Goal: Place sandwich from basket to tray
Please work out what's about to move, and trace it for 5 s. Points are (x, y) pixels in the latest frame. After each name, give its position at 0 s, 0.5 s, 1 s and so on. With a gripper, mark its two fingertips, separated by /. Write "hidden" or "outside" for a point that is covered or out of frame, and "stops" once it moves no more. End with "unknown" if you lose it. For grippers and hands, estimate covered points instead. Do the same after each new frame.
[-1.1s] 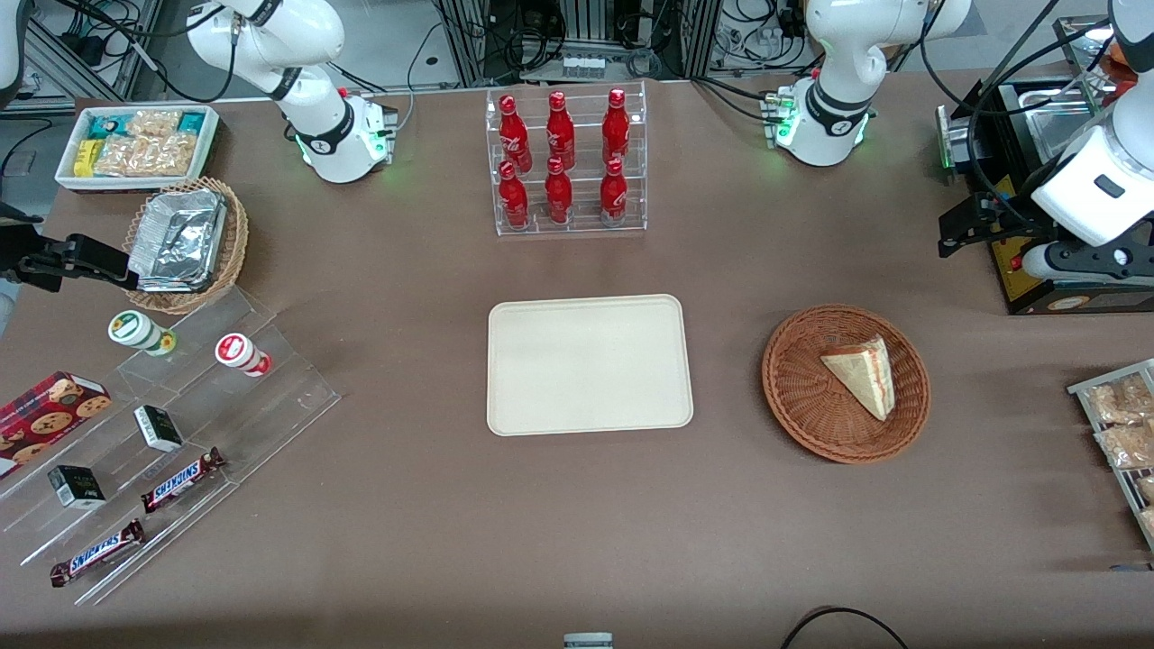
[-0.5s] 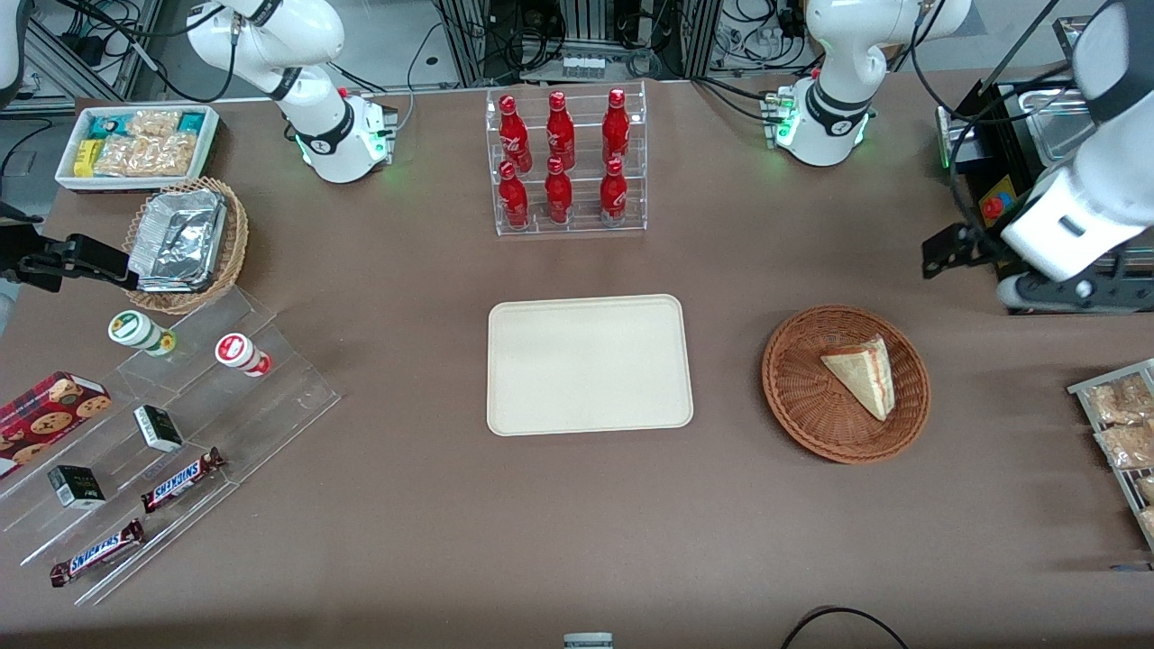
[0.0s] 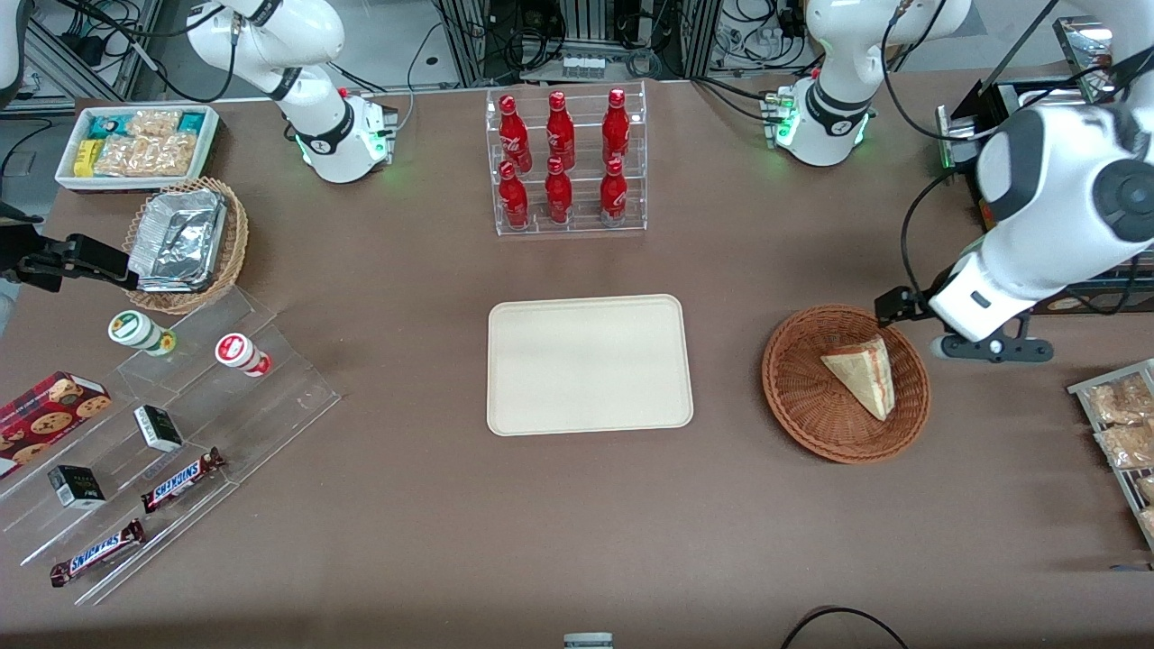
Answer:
triangular sandwich: (864, 375) (864, 375) (864, 375) (864, 375) (864, 377) (858, 380) (847, 381) (799, 381) (686, 376) (608, 366) (600, 367)
gripper: (882, 323)/(942, 325) (868, 348)/(923, 348) (872, 365)/(914, 343) (875, 371)/(903, 337) (864, 369)/(891, 335) (854, 373)/(877, 344) (857, 367)/(867, 355) (802, 367)/(811, 362) (683, 354)/(693, 352) (596, 343)/(606, 341) (596, 348)/(605, 346)

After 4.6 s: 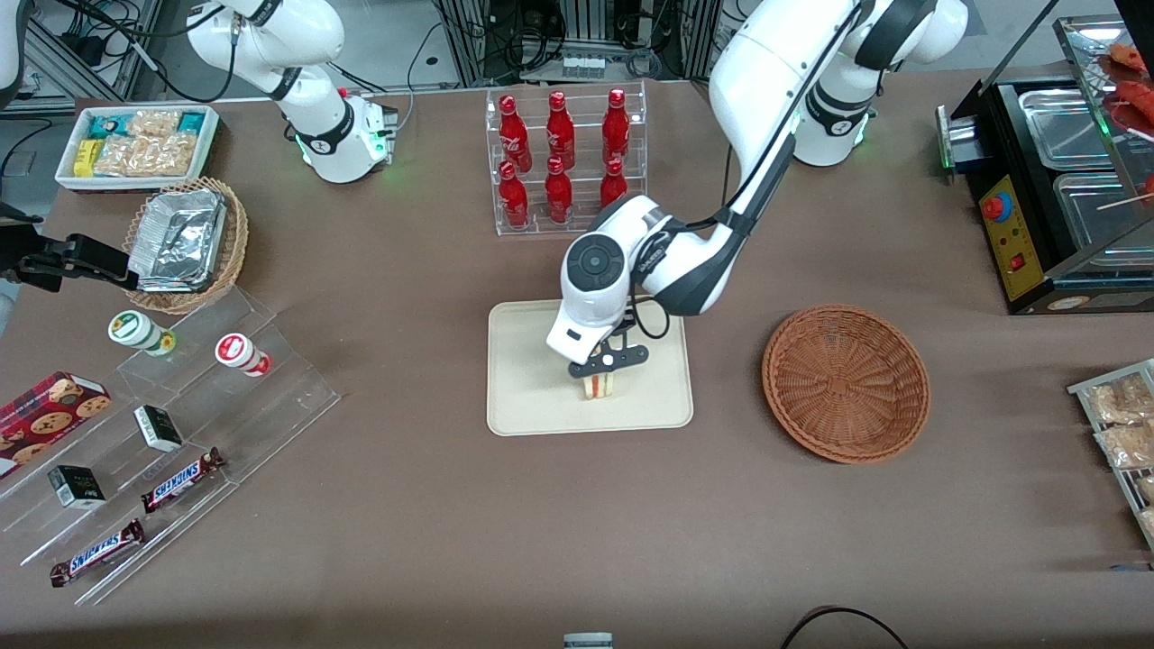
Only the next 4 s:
gripper: (592, 342)/(601, 340) (597, 349)/(606, 346) (588, 357)/(612, 347) (571, 355)/(618, 334) (599, 339)/(651, 315) (725, 364)/(783, 342) (837, 341)/(903, 332) (897, 281)/(967, 279) (956, 210)/(1032, 210)

